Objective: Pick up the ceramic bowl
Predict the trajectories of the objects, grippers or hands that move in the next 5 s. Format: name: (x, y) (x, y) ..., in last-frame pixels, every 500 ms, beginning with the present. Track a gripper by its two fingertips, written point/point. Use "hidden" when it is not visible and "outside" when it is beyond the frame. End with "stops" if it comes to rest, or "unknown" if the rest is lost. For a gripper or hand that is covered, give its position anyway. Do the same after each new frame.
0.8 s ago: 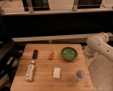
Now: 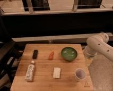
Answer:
robot's right gripper: (87, 65)/(84, 53) (87, 65)/(84, 53) (87, 64)/(83, 52) (85, 61)/(81, 49) (84, 59)/(78, 48) (84, 59)/(77, 49) (84, 58)/(76, 49) (83, 57)/(76, 49) (83, 57)/(75, 49) (82, 57)/(74, 50) (81, 58)/(73, 50)

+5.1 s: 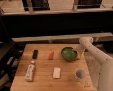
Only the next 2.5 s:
green ceramic bowl: (69, 54) (69, 54) (69, 54) (70, 51) (71, 49) (71, 49)
robot's right gripper: (81, 58)/(74, 51) (81, 58)/(73, 51) (79, 57)/(74, 53) (78, 55)/(76, 53) (78, 53)/(77, 52) (79, 53)/(78, 52)

